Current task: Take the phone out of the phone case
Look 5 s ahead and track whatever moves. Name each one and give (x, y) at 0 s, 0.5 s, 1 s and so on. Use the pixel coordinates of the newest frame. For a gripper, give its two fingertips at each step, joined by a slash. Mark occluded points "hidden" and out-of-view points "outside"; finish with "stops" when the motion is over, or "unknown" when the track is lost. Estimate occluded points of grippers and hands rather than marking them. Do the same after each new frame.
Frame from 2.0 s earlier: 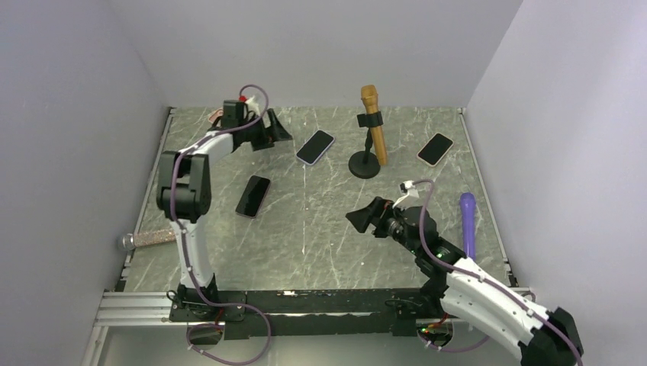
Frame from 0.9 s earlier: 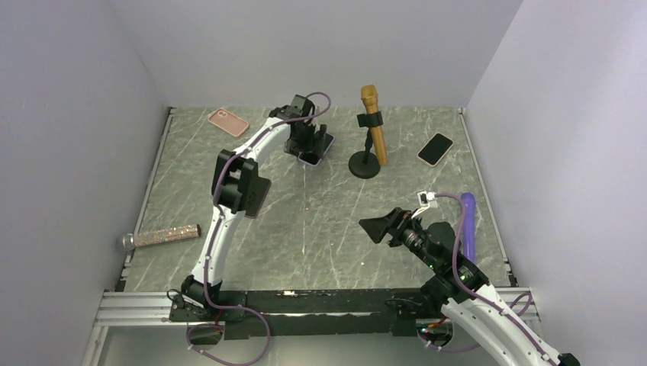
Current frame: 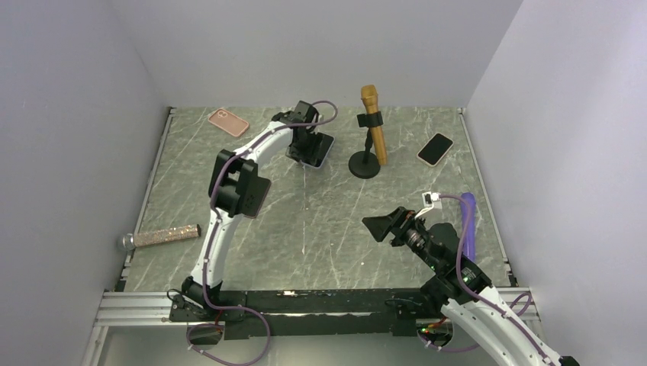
black phone: (318, 151) (319, 153) (318, 153) (319, 155) (323, 157) (328, 172) (327, 177) (327, 177) (327, 177) (327, 177) (326, 184)
lavender phone case: (318, 151) (319, 153) (318, 153) (319, 155) (323, 157) (328, 172) (327, 177) (327, 177) (327, 177) (327, 177) (326, 184)
robot's left gripper: (300, 162)/(315, 166) (295, 159)/(319, 163) (300, 155)/(323, 154) (308, 161)/(332, 163) (311, 170)/(326, 170) (301, 191)/(322, 191) (269, 155)/(297, 153) (207, 136)/(242, 136) (203, 150)/(237, 149) stops
robot's right gripper: (364, 218)/(382, 220) (363, 217)/(381, 219) (365, 216)/(383, 217) (366, 215)/(383, 217) (367, 215)/(385, 217) (356, 214)/(376, 219) (319, 178)/(344, 190) (311, 178)/(334, 189) (314, 172)/(337, 183) (319, 168)/(340, 180) (319, 172)/(338, 178)

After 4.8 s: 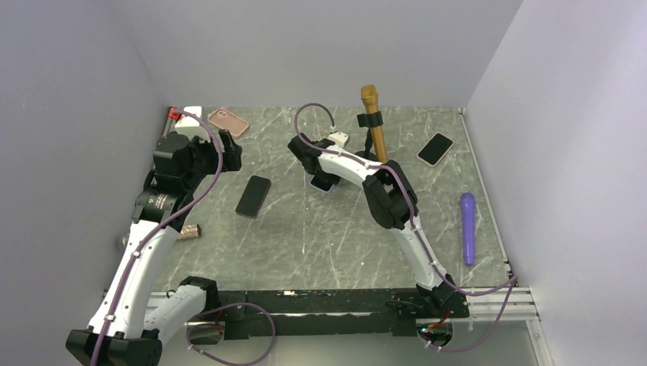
black phone: (328, 178) (323, 194) (318, 201) (316, 201) (315, 201) (310, 186) (295, 185) (286, 178) (284, 174) stops
lavender phone case: (328, 178) (323, 194) (318, 201) (316, 201) (315, 201) (310, 186) (295, 185) (286, 178) (284, 174) stops
robot's left gripper: (207, 149)/(240, 147) (206, 151)/(238, 149) (237, 156)/(262, 154) (298, 189)/(309, 184) (310, 194)/(313, 193) (301, 185)/(302, 185) (282, 189)/(282, 189) (271, 181)/(271, 181) stops
robot's right gripper: (322, 170)/(339, 179) (314, 184)/(335, 182) (315, 204)/(334, 192) (311, 209)/(326, 192) (311, 208)/(326, 191) (315, 210)/(337, 192) (333, 196)/(348, 201) (313, 182)/(315, 183) (302, 169)/(302, 170) (293, 173)/(293, 174) (294, 169)/(294, 170)

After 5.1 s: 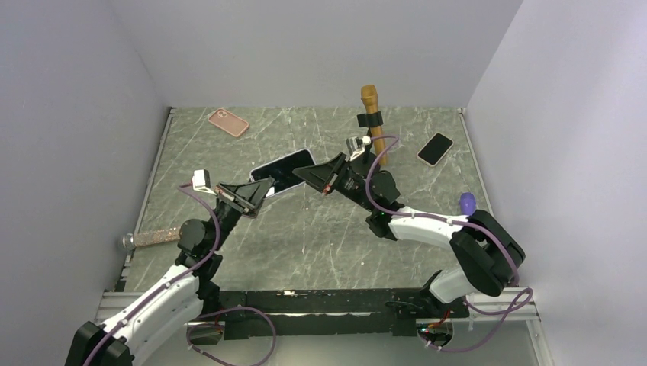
black phone: (283, 173) (307, 179) (317, 200) (320, 207) (321, 212) (325, 208) (325, 204) (317, 185) (313, 176) stops
lavender phone case: (283, 173) (307, 179) (317, 200) (320, 207) (321, 212) (325, 208) (325, 204) (317, 185) (313, 176) stops
robot's left gripper: (273, 179)/(273, 178) (255, 196)/(266, 194) (284, 208)/(296, 215) (295, 222)/(297, 226) (298, 234)/(298, 236) (300, 235)/(299, 237) (302, 226)/(301, 228) (283, 207)/(291, 222) (288, 208)/(289, 222) (294, 205)/(295, 208) (296, 205)/(296, 206)
robot's right gripper: (294, 170)/(294, 170) (320, 175)/(321, 175) (325, 193)/(326, 193) (327, 200)/(327, 199) (329, 205)/(328, 204) (332, 202)/(330, 202) (334, 197)/(333, 196) (328, 182)/(327, 181) (323, 171)/(323, 171) stops

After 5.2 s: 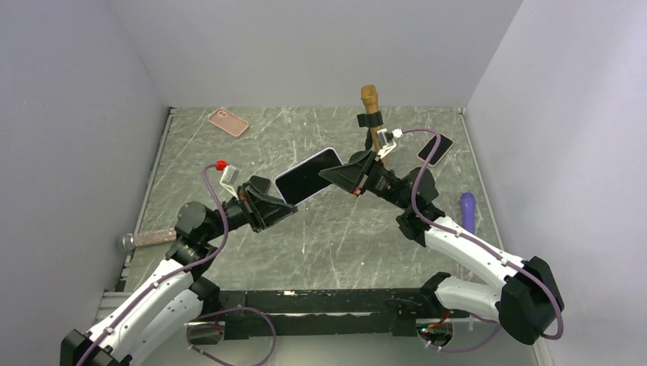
black phone: (309, 177) (305, 175) (300, 176) (299, 174) (302, 172) (306, 181) (310, 190) (314, 195) stops
lavender phone case: (309, 177) (305, 175) (300, 176) (299, 174) (302, 172) (306, 181) (310, 190) (314, 195) stops
robot's left gripper: (296, 205)/(296, 205) (293, 203)/(293, 203) (286, 204)/(286, 204) (285, 201)/(285, 202) (287, 197)/(287, 200) (272, 206)/(279, 216) (275, 200)/(282, 212) (283, 206)/(289, 215) (284, 209)/(290, 217) stops
robot's right gripper: (319, 172)/(319, 172) (317, 170)/(316, 171) (312, 170)/(311, 171) (311, 168)/(310, 170) (314, 166)/(312, 168) (325, 170)/(325, 169) (321, 185)/(322, 184) stops

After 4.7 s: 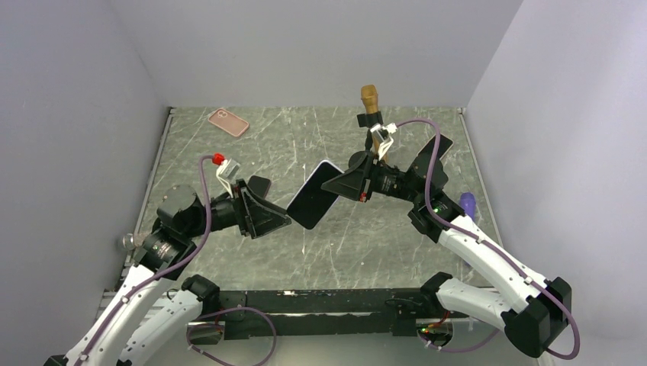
black phone: (315, 195) (313, 194) (311, 194) (308, 193) (303, 187) (299, 181) (301, 179) (303, 181) (307, 202) (281, 202) (277, 202)
lavender phone case: (315, 195) (313, 194) (311, 194) (308, 193) (303, 187) (299, 181) (301, 179) (303, 181) (343, 135) (362, 130) (366, 135)
robot's left gripper: (286, 211)/(291, 218) (293, 211)/(296, 217) (300, 223)/(300, 225) (298, 216)/(298, 217) (295, 210)/(295, 210) (293, 204)/(293, 204) (294, 203)/(294, 204) (297, 206)/(297, 206) (299, 223)/(299, 223) (276, 216)/(276, 216) (271, 215)/(272, 215)
robot's right gripper: (322, 184)/(323, 183) (320, 185)/(320, 184) (317, 194)/(316, 192) (313, 198)/(311, 190) (314, 199)/(313, 191) (312, 205)/(313, 200) (311, 207)/(312, 204) (299, 213)/(299, 213) (335, 161)/(337, 161) (351, 163)/(353, 162) (354, 170)/(356, 169)

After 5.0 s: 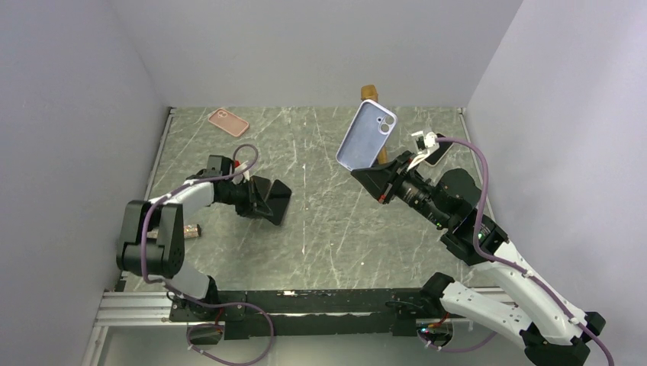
lavender phone case: (366, 135) (361, 139) (359, 141) (346, 147) (302, 188) (286, 200) (249, 166) (210, 141) (211, 129) (216, 136) (216, 136)
robot's left gripper: (271, 214)/(272, 214) (272, 210)/(274, 209) (265, 220)/(271, 217) (247, 200)/(269, 197) (264, 189)/(278, 201) (282, 208)/(286, 212) (243, 182)/(244, 181) (211, 153)/(211, 152) (212, 136)/(213, 135) (216, 147)/(219, 137) (206, 158)/(216, 135)
robot's right gripper: (354, 170)/(356, 169) (351, 173)/(352, 172) (349, 175)/(351, 174) (340, 181)/(342, 180) (311, 218)/(312, 216) (299, 231)/(299, 229) (327, 196)/(352, 182) (366, 186)/(392, 177) (366, 185)/(394, 178) (362, 185)/(390, 178) (371, 174)/(404, 175)

